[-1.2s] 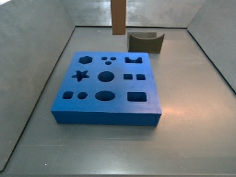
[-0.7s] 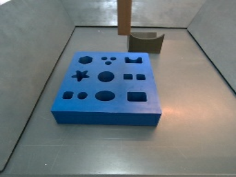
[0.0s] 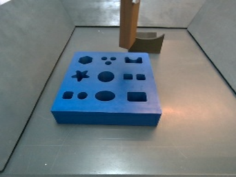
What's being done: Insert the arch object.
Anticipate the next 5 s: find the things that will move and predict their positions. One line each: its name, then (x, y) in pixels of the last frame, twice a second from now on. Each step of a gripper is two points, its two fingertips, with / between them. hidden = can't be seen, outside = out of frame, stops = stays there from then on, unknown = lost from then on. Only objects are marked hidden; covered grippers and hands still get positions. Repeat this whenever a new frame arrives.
brown arch peg: (129, 18) (132, 21) (134, 25) (136, 29) (137, 31) (136, 34) (134, 38) (140, 46) (144, 48) (144, 48) (145, 54)
blue shape board: (107, 86) (107, 86) (107, 86) (107, 86) (107, 86) (106, 86) (106, 86) (110, 87) (113, 87) stops
gripper: (135, 1)/outside (134, 6)/(122, 1) (129, 14)/(122, 8) (128, 20)/(126, 14) (128, 22)/(128, 16) (129, 23)/(131, 17) (123, 27)/(125, 21) (131, 36)/(133, 30) (135, 38)/(137, 33) (136, 39)/(138, 33) (137, 44)/(139, 38)

